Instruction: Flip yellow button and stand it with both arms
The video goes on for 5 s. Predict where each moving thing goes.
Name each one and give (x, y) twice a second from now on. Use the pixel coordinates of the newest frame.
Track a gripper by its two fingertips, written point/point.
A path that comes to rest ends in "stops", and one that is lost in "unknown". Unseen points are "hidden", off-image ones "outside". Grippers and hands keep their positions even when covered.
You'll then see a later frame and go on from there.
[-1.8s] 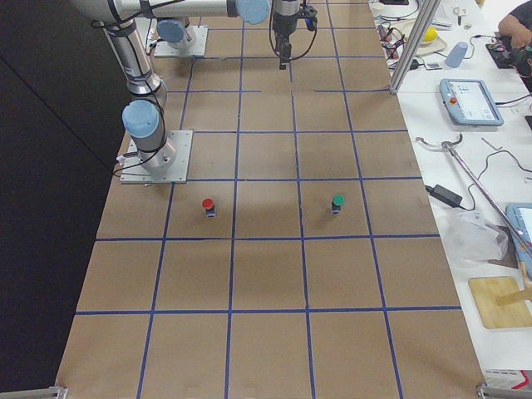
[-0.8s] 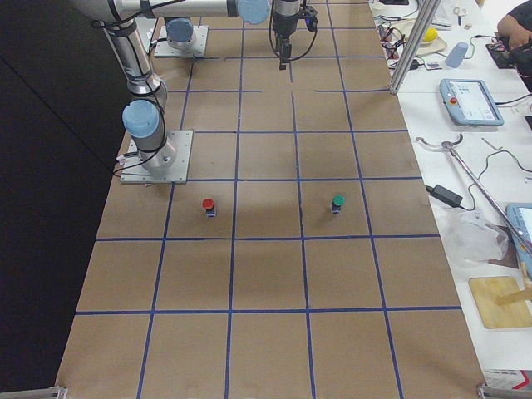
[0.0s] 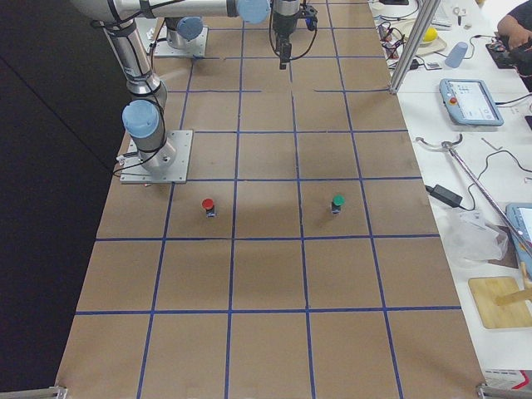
robot's left gripper: (279, 3)/(272, 11) (279, 7)/(272, 14) (280, 11)/(273, 18) (283, 13)/(276, 19) (280, 15)/(276, 19) (281, 13)/(277, 15) (280, 15)/(278, 16) (281, 18)/(281, 15) (282, 11)/(283, 4) outside outside
robot's right gripper: (279, 54)/(282, 70) (278, 53)/(282, 70) (278, 53)/(282, 70) (279, 53)/(282, 70) (279, 54)/(282, 70) (279, 54)/(282, 70) (281, 51)/(285, 68) (283, 50)/(286, 67) (281, 44)/(285, 60) (277, 40)/(274, 60) (282, 27)/(270, 49)

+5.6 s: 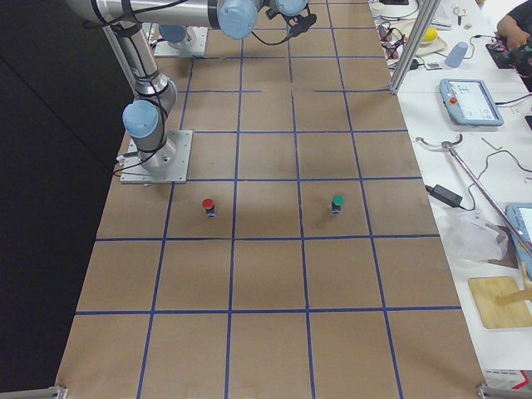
yellow push button: hidden hidden hidden hidden hidden hidden (275, 24) (270, 50) (267, 94) (267, 135) (270, 167)
robot's left gripper: outside outside outside outside outside (278, 1)/outside (279, 3)/outside (279, 9)/outside (284, 10)/(287, 11) outside/(286, 7) outside
robot's right gripper: outside/(275, 13) outside/(270, 4) outside/(268, 5) outside/(272, 3) outside/(275, 1) outside/(275, 3) (282, 16)/(274, 24) (276, 44)/(268, 50) (267, 90)/(259, 94) (272, 139)/(263, 142) (277, 171)/(269, 173)

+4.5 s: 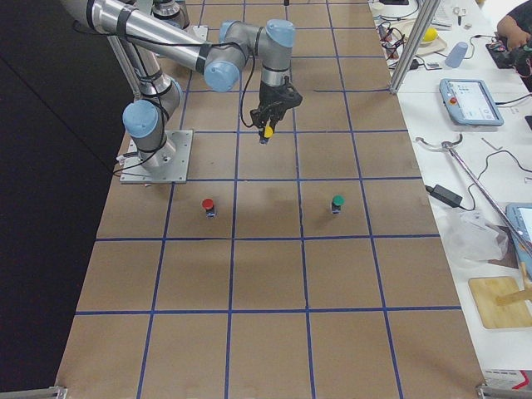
yellow push button: (267, 135) (270, 167) (272, 186) (272, 193) (272, 196) stops
robot's right gripper: (272, 139)/(263, 142) (277, 170)/(269, 173) (275, 188)/(267, 190) (275, 192)/(266, 194) (275, 194)/(267, 197) (276, 196)/(267, 198) (281, 191)/(262, 196) (283, 174)/(265, 180) (291, 130)/(273, 140) (293, 73)/(281, 85) (298, 45)/(293, 60)

